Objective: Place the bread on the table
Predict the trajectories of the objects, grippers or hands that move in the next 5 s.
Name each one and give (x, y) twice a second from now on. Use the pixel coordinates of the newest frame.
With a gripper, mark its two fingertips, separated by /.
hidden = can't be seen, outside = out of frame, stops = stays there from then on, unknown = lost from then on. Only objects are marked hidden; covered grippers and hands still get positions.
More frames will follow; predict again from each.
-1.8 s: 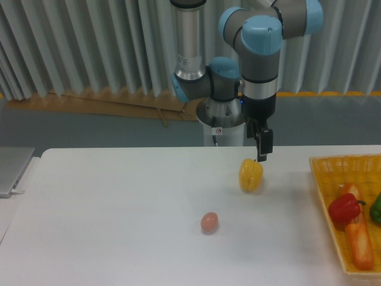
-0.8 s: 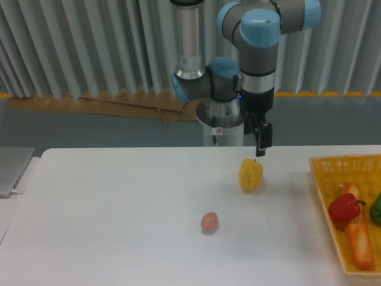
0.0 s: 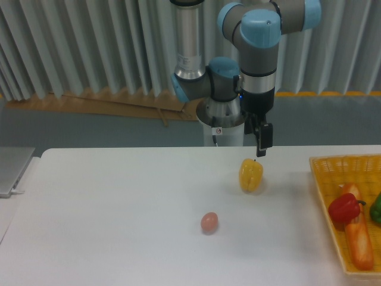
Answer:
gripper: (259, 156)/(248, 134) (268, 158)/(255, 137) (276, 166)/(261, 146) (303, 176)/(285, 155) (317, 189)/(292, 168) (351, 200)/(321, 181) (370, 213)/(338, 194) (377, 216)/(344, 198) (380, 220)/(346, 202) (374, 231)/(342, 211) (379, 237)/(347, 217)

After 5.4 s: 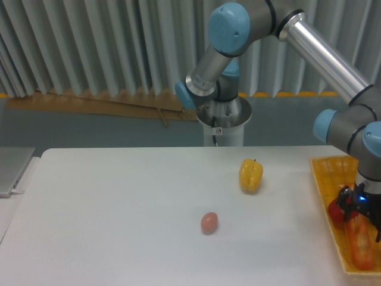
baguette bread: (357, 228) (358, 228) (358, 228) (359, 228) (359, 228) (359, 226) (359, 224) (358, 223) (358, 218) (355, 207) (352, 194)
red bell pepper: (344, 208) (340, 203) (338, 196) (337, 196) (337, 197) (339, 197) (340, 202) (341, 204) (341, 201) (345, 201) (350, 202)
gripper: (380, 239)/(348, 219) (375, 244)/(344, 224) (376, 247)/(346, 226) (375, 248)/(345, 226) (369, 246)/(348, 231) (367, 244)/(352, 233) (365, 240)/(356, 233) (360, 236)/(360, 236) (360, 231)/(360, 231) (364, 223)/(364, 223) (358, 199)/(358, 199)

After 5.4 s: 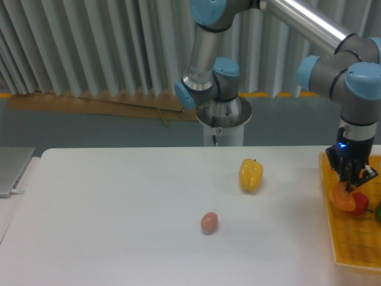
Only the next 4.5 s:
baguette bread: (349, 184) (314, 192) (280, 202) (262, 214) (249, 227) (251, 232) (244, 242) stops
gripper: (346, 187)/(346, 187) (312, 197)/(312, 197) (274, 206)/(274, 206) (256, 220)/(256, 220) (252, 234)/(252, 234) (268, 245)/(241, 225) (272, 243)/(245, 224) (279, 236)/(251, 217) (268, 204)/(241, 185) (257, 185)/(232, 168)

